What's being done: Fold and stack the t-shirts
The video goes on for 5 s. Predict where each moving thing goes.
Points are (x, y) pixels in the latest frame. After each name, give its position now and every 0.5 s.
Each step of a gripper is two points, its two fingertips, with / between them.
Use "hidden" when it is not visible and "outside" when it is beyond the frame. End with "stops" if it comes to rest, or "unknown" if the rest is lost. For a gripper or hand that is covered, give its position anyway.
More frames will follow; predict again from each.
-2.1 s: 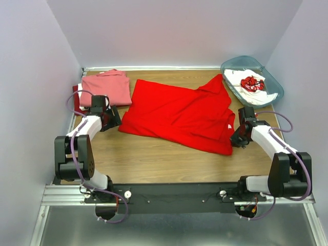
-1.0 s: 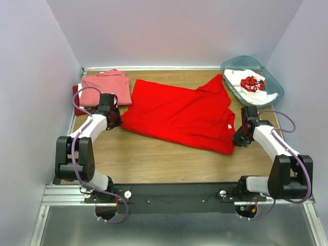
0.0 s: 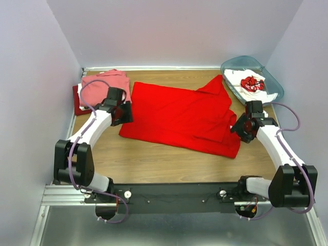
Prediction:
bright red t-shirt: (182, 117) (182, 117) (182, 117) (182, 117) (182, 117) (182, 117) (182, 117) (182, 117) (183, 119) (184, 123) (185, 131)
robot's left gripper: (120, 122)/(131, 120) (139, 124)/(149, 123) (140, 126)/(151, 125) (140, 129)/(150, 127) (140, 129)/(150, 127) (140, 128)/(151, 127) (140, 128)/(150, 127) (139, 126)/(150, 125) (143, 118)/(154, 117) (143, 123)/(153, 122) (141, 136)/(151, 134)
robot's right gripper: (232, 132)/(240, 139) (219, 136)/(224, 139) (219, 139)/(223, 142) (220, 139)/(221, 139) (216, 129)/(216, 129) (207, 120)/(207, 120) (202, 116)/(202, 116) (197, 110)/(208, 115) (206, 123)/(217, 130) (208, 129)/(219, 137) (213, 138)/(224, 146)

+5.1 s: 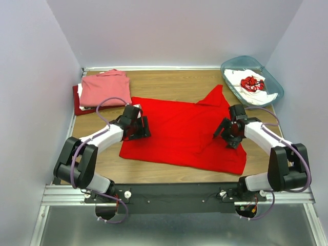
bright red t-shirt: (186, 133) (186, 133) (186, 133) (186, 133) (187, 134) (187, 134) (187, 134) (187, 134) (186, 140) (185, 145) (185, 145)
robot's left gripper: (140, 136)/(150, 135) (146, 114)/(156, 113) (144, 111)/(154, 110) (143, 112)/(154, 111) (142, 114)/(153, 113) (143, 104)/(154, 102) (145, 125)/(156, 124) (150, 138)/(160, 137) (147, 146)/(158, 145) (146, 147)/(157, 145) (133, 118)/(146, 115)
robot's right gripper: (215, 138)/(226, 146) (233, 121)/(241, 127) (234, 124)/(240, 128) (238, 128)/(238, 128) (242, 130)/(242, 130) (239, 121)/(248, 128) (214, 120)/(224, 125) (212, 131)/(221, 137) (212, 135)/(221, 142) (213, 141)/(222, 148) (215, 111)/(224, 116)

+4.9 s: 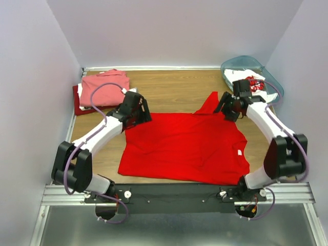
robot's left gripper: (138, 121)/(150, 118) (129, 114)/(141, 110) (129, 114)/(141, 111) (129, 114)/(141, 111) (128, 113)/(141, 110) (128, 113)/(140, 110) (128, 115)/(141, 112) (127, 112)/(139, 110) (127, 113)/(139, 111) (126, 113)/(136, 111) (128, 114)/(131, 113)
robot's right gripper: (214, 113)/(224, 119) (218, 111)/(223, 114) (216, 111)/(220, 113) (214, 111)/(217, 112) (214, 111)/(217, 112) stops

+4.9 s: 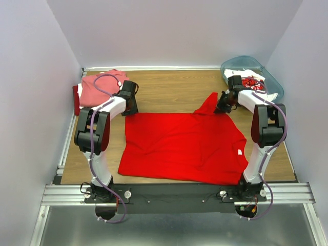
bright red t-shirt: (185, 145) (185, 145) (185, 145) (185, 145) (185, 145) (185, 145) (185, 146) (185, 148) (185, 151) (185, 153) (185, 155)
robot's left gripper: (127, 114)/(133, 113) (127, 113)/(130, 112) (124, 112)/(129, 111) (123, 112)/(127, 110) (126, 110)/(126, 110) (127, 107)/(127, 107) (128, 102)/(128, 102) (127, 109)/(127, 109) (123, 115)/(123, 115) (121, 123)/(121, 123) (119, 130)/(119, 130)
robot's right gripper: (214, 112)/(214, 112) (214, 112)/(214, 112) (214, 112)/(214, 112) (214, 112)/(214, 112) (213, 112)/(213, 112) (215, 107)/(215, 107) (219, 116)/(219, 116) (223, 128)/(223, 128) (221, 141)/(221, 141) (219, 150)/(219, 150) (218, 157)/(218, 157)

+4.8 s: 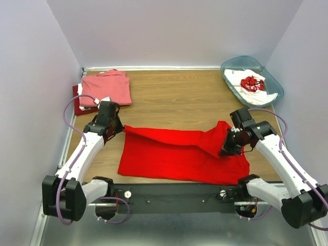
robot's left gripper: (120, 127)/(120, 127) (116, 138)/(121, 135) (115, 132)/(129, 127) (120, 129)/(132, 125) (123, 129)/(132, 126) (130, 127)/(130, 127) (130, 129)/(130, 129) (124, 127)/(124, 127) (123, 133)/(125, 132) stops
robot's right gripper: (219, 155)/(219, 155) (216, 162)/(216, 162) (206, 151)/(216, 155) (224, 121)/(231, 127) (223, 121)/(229, 125) (224, 123)/(225, 124) (225, 125)/(225, 125) (228, 128)/(228, 128) stops

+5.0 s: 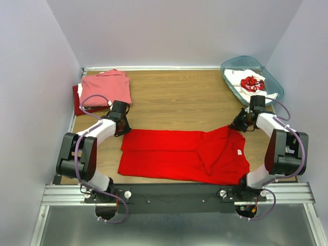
bright red t-shirt: (185, 155) (186, 155) (184, 154) (183, 152) (183, 146) (180, 138) stops
robot's left gripper: (125, 132)/(127, 131) (129, 130)/(129, 130) (123, 129)/(123, 129) (122, 126)/(122, 126) (123, 121)/(123, 121) (119, 112)/(123, 111) (117, 107)/(127, 105) (133, 110)/(142, 108) (135, 112)/(144, 110) (135, 113)/(145, 112) (136, 117)/(145, 115)
robot's right gripper: (229, 127)/(229, 127) (229, 127)/(229, 127) (232, 126)/(232, 126) (234, 126)/(234, 126) (234, 123)/(234, 123) (232, 111)/(237, 115) (227, 121)/(232, 125) (224, 140)/(227, 141) (225, 140)/(225, 140) (224, 139)/(224, 139) (227, 143)/(227, 143)

